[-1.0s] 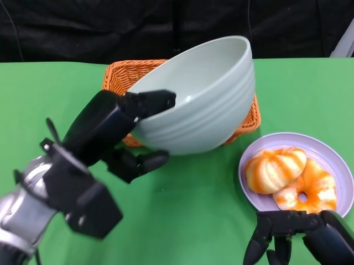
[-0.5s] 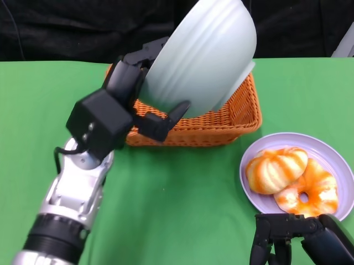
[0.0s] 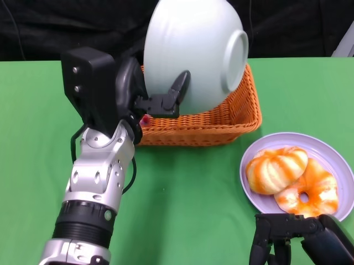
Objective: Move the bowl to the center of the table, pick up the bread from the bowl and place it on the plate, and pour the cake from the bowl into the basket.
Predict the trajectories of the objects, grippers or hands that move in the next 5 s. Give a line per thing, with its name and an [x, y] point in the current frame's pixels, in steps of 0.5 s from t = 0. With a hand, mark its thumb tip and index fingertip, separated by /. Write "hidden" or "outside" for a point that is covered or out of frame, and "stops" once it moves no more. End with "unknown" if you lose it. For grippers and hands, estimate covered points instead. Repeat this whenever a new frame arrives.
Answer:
pale blue bowl: [194, 55] [174, 68] [162, 73] [159, 71] [163, 86] [167, 130] [165, 167] [166, 182] [167, 189] [167, 195] [167, 197]
pink striped cake slice: [142, 117] [152, 117] hidden hidden hidden [163, 115] stops
left robot hand: [187, 72]/[173, 54] [160, 66]/[156, 64] [144, 63]/[145, 67] [143, 68]/[142, 66] [154, 117]/[150, 94] [148, 184]/[156, 149] [143, 221]/[158, 197] [141, 236]/[155, 226] [150, 246]/[170, 227] [170, 255]/[198, 215] [155, 262]/[186, 216]
right robot hand: [282, 264]/[252, 264] [282, 264]/[252, 264] [282, 264]/[252, 264] [282, 264]/[252, 264] [283, 264]/[252, 264] [288, 264]/[255, 260] [292, 264]/[258, 256] [293, 264]/[260, 254] [294, 264]/[259, 254] [295, 264]/[257, 254] [288, 264]/[244, 251]

